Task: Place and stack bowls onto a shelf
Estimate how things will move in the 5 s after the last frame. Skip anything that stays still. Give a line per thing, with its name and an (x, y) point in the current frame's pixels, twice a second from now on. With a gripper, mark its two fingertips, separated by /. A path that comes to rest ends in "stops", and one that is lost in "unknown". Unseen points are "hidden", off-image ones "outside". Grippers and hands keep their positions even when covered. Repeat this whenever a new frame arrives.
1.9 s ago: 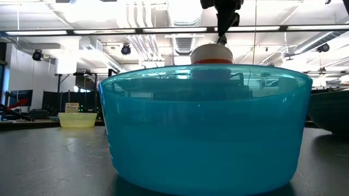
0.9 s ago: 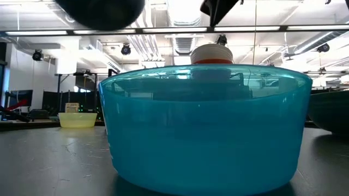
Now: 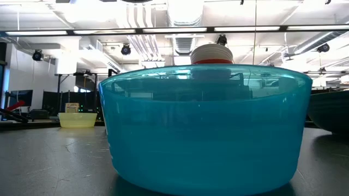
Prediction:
blue-gray bowl: (136, 0) hidden hidden hidden hidden hidden hidden hidden (206, 13) (214, 32) (212, 37)

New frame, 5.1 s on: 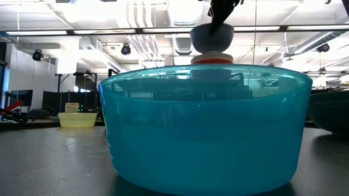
blue-gray bowl: (212, 38) (212, 45) (212, 51) (212, 57) stops
dark green bowl: (337, 112) (337, 112) (337, 112) (337, 112) (337, 112) (337, 112) (337, 112) (337, 112) (336, 111) (335, 111) (310, 61)
right gripper: (210, 36)/(213, 33) (211, 41)/(214, 38) (212, 47)/(215, 43) (215, 47)/(217, 44) (222, 29)/(225, 26) (250, 23)/(242, 17) (299, 46)/(275, 29) (325, 72)/(299, 48) (331, 86)/(311, 70) (337, 101)/(322, 91) (326, 44)/(311, 34)

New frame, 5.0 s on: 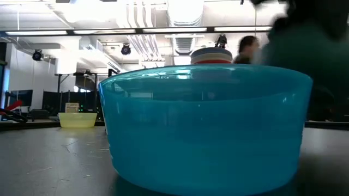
dark green bowl: (310, 61) (245, 7) (233, 0) hidden hidden hidden hidden hidden (181, 2) (192, 8) (201, 22)

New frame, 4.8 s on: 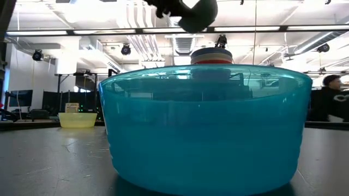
dark green bowl: (198, 15) (204, 32) (203, 40) (206, 46) (208, 48) stops
left gripper: (195, 16)/(196, 12) (204, 32)/(203, 28) (205, 39)/(204, 35) (206, 37)/(203, 35) (197, 33)/(183, 32) (180, 43)/(172, 37) (164, 70)/(178, 56) (155, 91)/(172, 80) (152, 102)/(167, 95) (153, 105)/(165, 100) (155, 98)/(162, 95)

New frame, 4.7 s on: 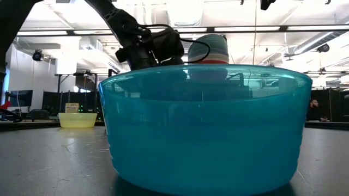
translucent pink bowl: hidden hidden hidden (156, 66) (155, 70) (153, 74) stops
left gripper: (154, 106)/(164, 102) (155, 93)/(161, 89) (157, 80)/(159, 76) (159, 67)/(157, 63) (158, 67)/(156, 63) (157, 67)/(155, 62) (157, 56)/(156, 52) (159, 38)/(159, 34) (160, 21)/(161, 18) (157, 10)/(156, 7) (154, 4)/(141, 2)

